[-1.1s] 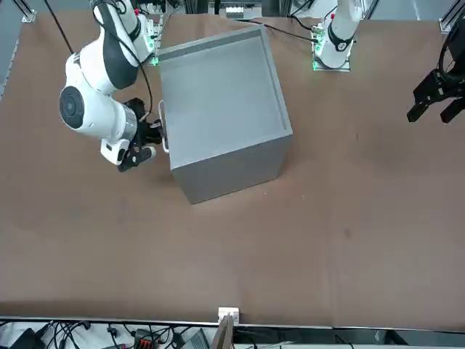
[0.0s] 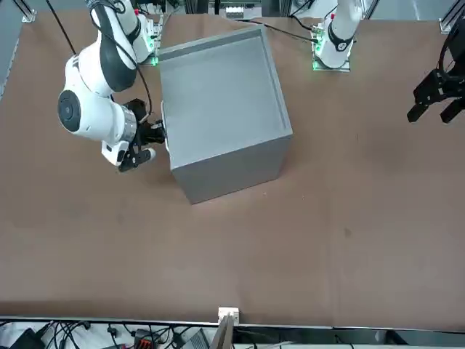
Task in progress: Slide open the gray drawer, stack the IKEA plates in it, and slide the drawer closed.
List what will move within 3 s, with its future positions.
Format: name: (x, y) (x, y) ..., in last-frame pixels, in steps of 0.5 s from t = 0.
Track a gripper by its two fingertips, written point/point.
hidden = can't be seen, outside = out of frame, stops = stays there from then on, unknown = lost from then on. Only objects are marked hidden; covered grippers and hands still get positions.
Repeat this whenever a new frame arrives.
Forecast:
left gripper: (167, 134)/(164, 140) (146, 144)/(140, 149) (113, 143)/(98, 148) (89, 136)/(63, 141) (75, 122)/(44, 126) (64, 101)/(33, 104) (65, 93)/(35, 95)

